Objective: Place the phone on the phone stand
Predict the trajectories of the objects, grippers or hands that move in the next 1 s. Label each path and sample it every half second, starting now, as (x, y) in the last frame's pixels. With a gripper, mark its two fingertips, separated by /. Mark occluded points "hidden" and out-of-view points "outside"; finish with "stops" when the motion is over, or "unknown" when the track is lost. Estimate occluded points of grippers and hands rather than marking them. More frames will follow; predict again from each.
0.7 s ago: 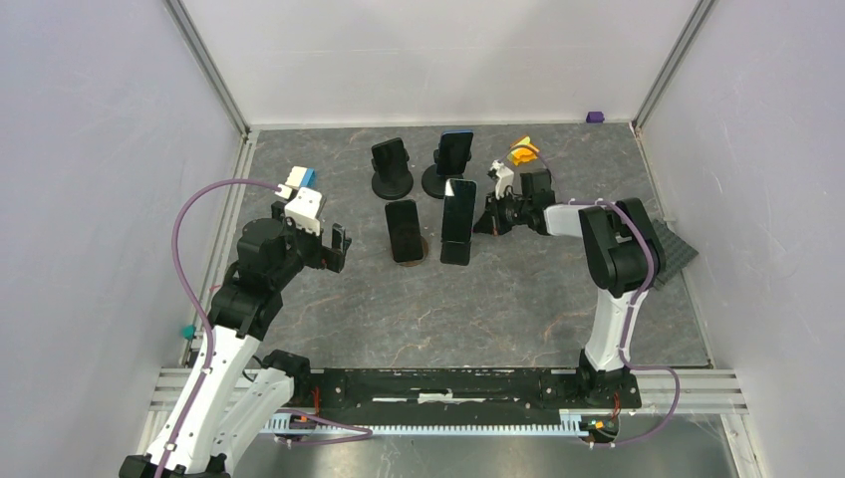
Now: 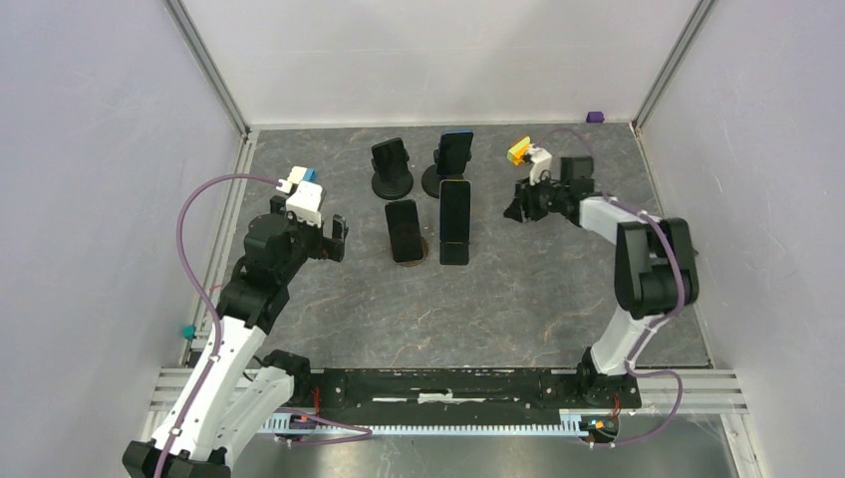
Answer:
left gripper: (345, 231)/(335, 221) (333, 217)/(309, 218) (331, 220)/(306, 220)
right gripper: (507, 217)/(510, 207) (540, 236)/(531, 218) (562, 249)/(553, 227)

